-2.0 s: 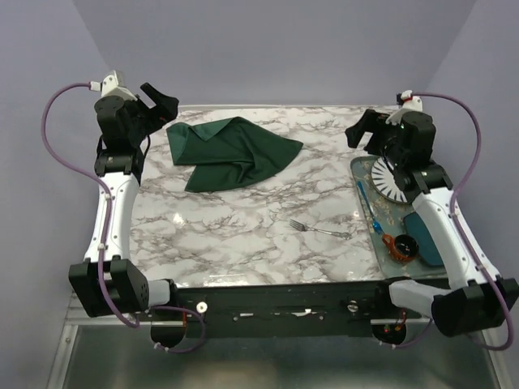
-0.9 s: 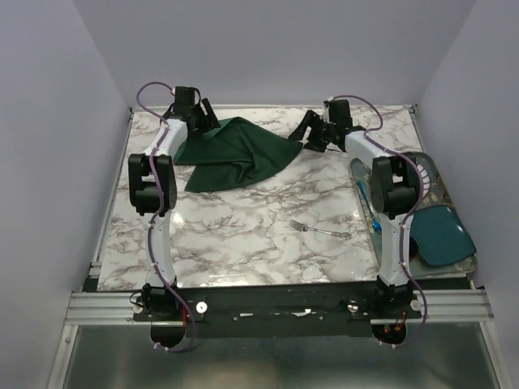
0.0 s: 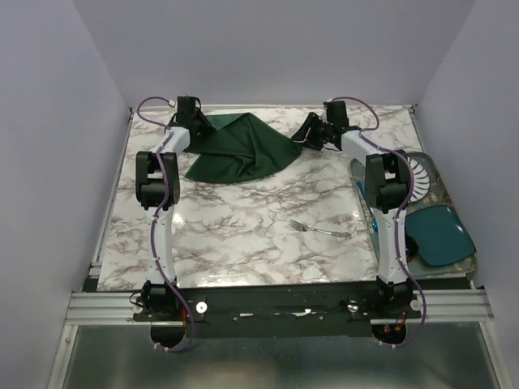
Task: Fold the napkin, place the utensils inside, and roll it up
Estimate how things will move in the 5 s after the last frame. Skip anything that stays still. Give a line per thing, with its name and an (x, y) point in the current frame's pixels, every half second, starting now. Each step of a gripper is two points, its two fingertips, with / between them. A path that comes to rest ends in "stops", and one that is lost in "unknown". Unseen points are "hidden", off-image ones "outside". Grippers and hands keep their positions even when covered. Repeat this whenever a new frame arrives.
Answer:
dark green napkin: (238, 148) (238, 147) (239, 147) (240, 147) (241, 145) (224, 135) (223, 152) (230, 166) (231, 168) (232, 168) (230, 178)
robot's left gripper: (208, 133)/(212, 129) (211, 130)/(216, 124) (214, 126)/(218, 119) (214, 129)/(219, 121) (216, 113)/(216, 113) (197, 51)/(197, 51) (217, 99)/(217, 99) (236, 135)/(236, 135) (236, 138)/(236, 138) (237, 138)/(238, 138) (208, 153)/(219, 145)
robot's right gripper: (291, 139)/(300, 145) (291, 139)/(300, 145) (291, 139)/(300, 145) (291, 139)/(300, 145) (294, 137)/(294, 137) (300, 111)/(303, 111) (251, 146)/(262, 128) (232, 138)/(238, 119) (235, 162)/(241, 145) (230, 155)/(230, 155) (262, 224)/(262, 224)

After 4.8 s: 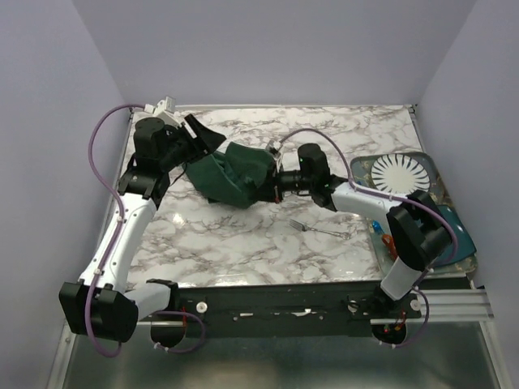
dark green napkin: (230, 175) (232, 183) (234, 188) (234, 188) (234, 187) (225, 181) (206, 172) (194, 178) (206, 201) (213, 204) (213, 202)
robot's left gripper: (211, 143)/(224, 136) (208, 176)/(215, 172) (206, 172)/(214, 168) (207, 168)/(216, 164) (211, 167)/(211, 167) (204, 141)/(204, 141) (154, 75)/(154, 75) (69, 103)/(69, 103) (162, 102)/(162, 102) (157, 120)/(173, 114) (196, 181)/(206, 176)
robot's right gripper: (249, 198)/(249, 198) (267, 232)/(267, 232) (268, 231)/(268, 231) (267, 231)/(267, 231) (267, 230)/(267, 230) (269, 202)/(269, 202) (285, 135)/(285, 135) (291, 201)/(291, 201) (269, 147)/(270, 147) (281, 160)/(298, 160) (270, 187)/(279, 186)

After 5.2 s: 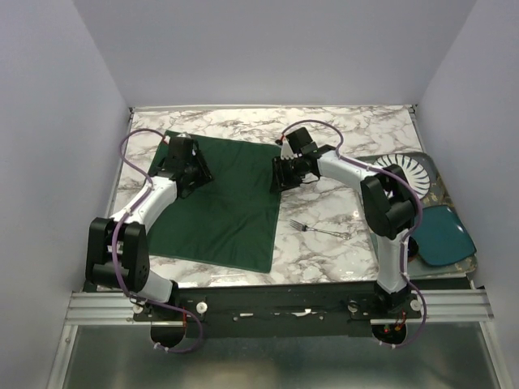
dark green napkin: (213, 202) (218, 199) (223, 197) stops
robot's left gripper: (203, 181)/(213, 176) (235, 194)/(244, 193) (279, 234)/(283, 236) (276, 234)/(279, 235) (202, 203)/(208, 199) (174, 221)/(177, 217) (173, 196)/(176, 191) (186, 158)/(188, 154) (188, 158)/(190, 155) (182, 151)/(184, 146) (174, 141)/(177, 133)
robot's right gripper: (271, 192)/(278, 191) (274, 189)/(280, 189) (288, 169)/(306, 169) (301, 209)/(311, 209) (282, 218)/(288, 216) (275, 231)/(277, 231) (278, 234)/(280, 233) (261, 197)/(270, 194) (268, 177)/(273, 177) (262, 163)/(268, 162) (253, 157)/(267, 154)

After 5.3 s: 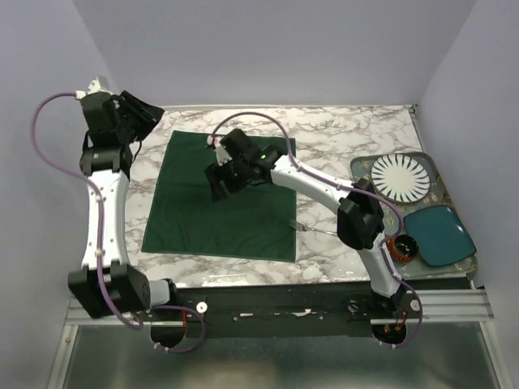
robot's left gripper: (154, 117)/(161, 110) (153, 132)/(160, 126) (158, 138)/(163, 133) (154, 198)/(162, 188) (140, 242)/(143, 232) (138, 249)/(141, 240) (140, 250)/(143, 243) (140, 244)/(140, 244) (139, 245)/(142, 238) (141, 252)/(146, 242) (140, 249)/(142, 245)
robot's right gripper: (215, 198)/(230, 188) (180, 234)/(189, 222) (184, 241)/(193, 230) (223, 206)/(236, 198) (237, 210)/(249, 202) (239, 206)/(252, 199) (240, 206)/(252, 198) (242, 206)/(255, 198) stops

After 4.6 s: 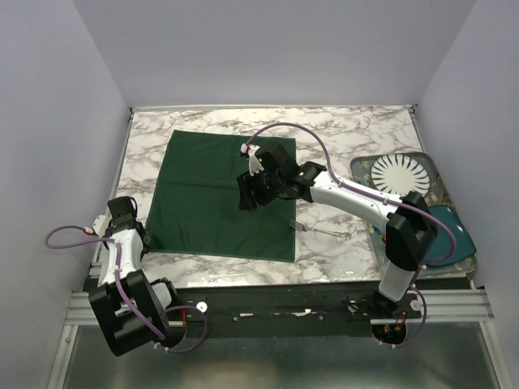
dark green napkin: (225, 197) (222, 197) (219, 198) (220, 197) (232, 191) (244, 185) stops
robot's left gripper: (141, 253)/(145, 243) (141, 247)/(141, 246) (135, 238)/(135, 238) (125, 224)/(125, 224) (167, 175)/(167, 175) (243, 134)/(243, 134) (263, 133)/(263, 133) (273, 137)/(273, 137) (279, 139)/(279, 139) (281, 142)/(281, 142) (284, 143)/(284, 143)
robot's right gripper: (240, 207)/(252, 200) (244, 209)/(256, 202) (254, 215)/(266, 207) (258, 218)/(270, 210) (285, 197)/(298, 193) (300, 194)/(314, 191) (306, 194)/(320, 191) stops

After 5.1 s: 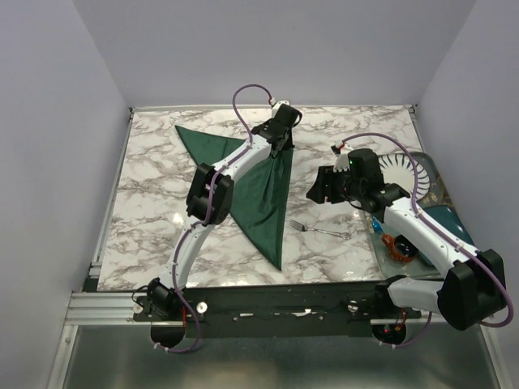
robot's left gripper: (284, 145)/(284, 145) (285, 147)/(285, 147) (288, 141)/(288, 141) (285, 141)/(291, 140) (247, 123)/(256, 119) (216, 134)/(216, 134) (191, 136)/(191, 136) (181, 140)/(181, 140) (185, 129)/(185, 129) (177, 141)/(177, 141) (180, 143)/(180, 143)
robot's right gripper: (308, 194)/(321, 192) (308, 194)/(321, 192) (308, 194)/(321, 192) (308, 195)/(321, 194) (297, 202)/(309, 201) (266, 216)/(276, 213) (272, 206)/(283, 204) (292, 181)/(304, 180) (273, 214)/(281, 213) (279, 250)/(284, 248) (265, 243)/(269, 241)

